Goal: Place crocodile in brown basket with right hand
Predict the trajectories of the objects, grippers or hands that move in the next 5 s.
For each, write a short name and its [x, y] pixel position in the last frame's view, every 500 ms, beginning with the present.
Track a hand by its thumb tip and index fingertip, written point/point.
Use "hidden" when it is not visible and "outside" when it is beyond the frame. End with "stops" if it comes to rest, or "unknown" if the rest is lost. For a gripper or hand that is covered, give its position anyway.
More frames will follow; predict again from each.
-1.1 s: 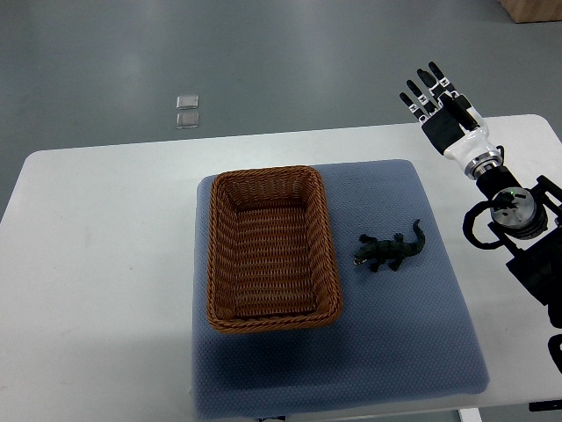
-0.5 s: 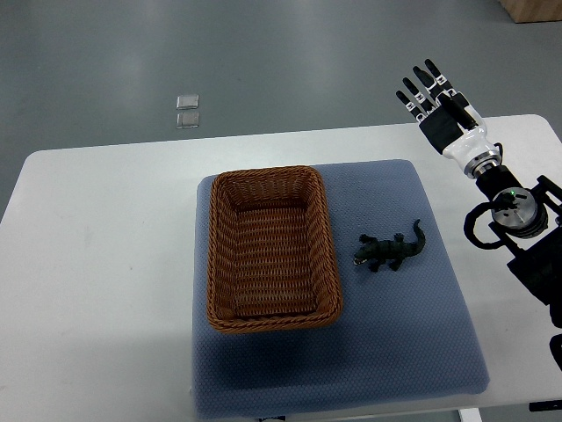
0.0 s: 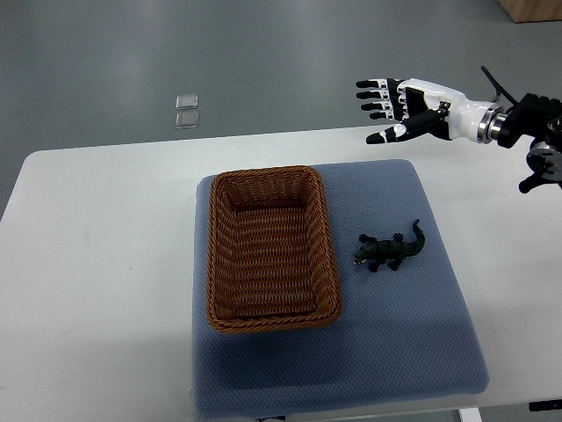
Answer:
dark green toy crocodile: [390, 249] [390, 249] [390, 249] [390, 249] [390, 249] [389, 249] [389, 250] [389, 243] [389, 237] [392, 206] [347, 180]
black and white robot hand: [368, 140]/[357, 84] [414, 229]/[367, 180] [413, 252]/[362, 207] [409, 266]/[363, 218] [408, 272]/[366, 227] [407, 267]/[368, 233] [407, 262]/[371, 240] [406, 253]/[374, 233] [405, 244]/[377, 227] [410, 210]/[382, 196] [366, 183]/[338, 169]

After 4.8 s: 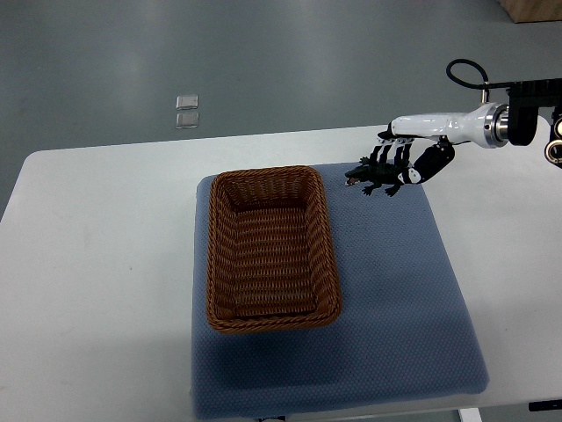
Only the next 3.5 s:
dark green toy crocodile: [381, 174] [294, 189] [262, 213] [263, 226] [265, 239] [266, 249] stops
black and white robot hand: [400, 178]/[371, 164] [314, 192]/[286, 179] [280, 217]/[253, 201] [283, 212]/[252, 180] [286, 206]/[251, 159] [300, 196]/[263, 139] [363, 165]/[328, 119] [425, 134]/[392, 100]

